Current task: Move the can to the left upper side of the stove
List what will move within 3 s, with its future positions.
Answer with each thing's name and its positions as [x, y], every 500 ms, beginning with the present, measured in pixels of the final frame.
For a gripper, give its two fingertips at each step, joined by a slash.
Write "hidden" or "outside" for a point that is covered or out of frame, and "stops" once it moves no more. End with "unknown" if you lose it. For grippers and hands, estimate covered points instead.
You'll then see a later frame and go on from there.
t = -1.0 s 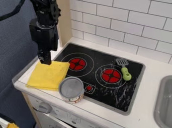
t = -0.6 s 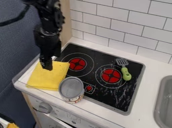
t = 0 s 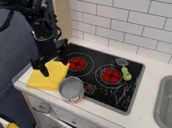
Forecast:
can with gray lid: [72, 90] [71, 90] [70, 87] [69, 83] [70, 69] [74, 58] [80, 50]
yellow cloth: [48, 76] [48, 76] [47, 75] [46, 74] [42, 72] stops
black robot gripper: [47, 76]/[66, 64] [46, 90]/[70, 85] [51, 96]/[74, 94] [55, 97]/[78, 97] [60, 81]/[82, 78] [66, 72]/[84, 70] [72, 63]/[88, 62]

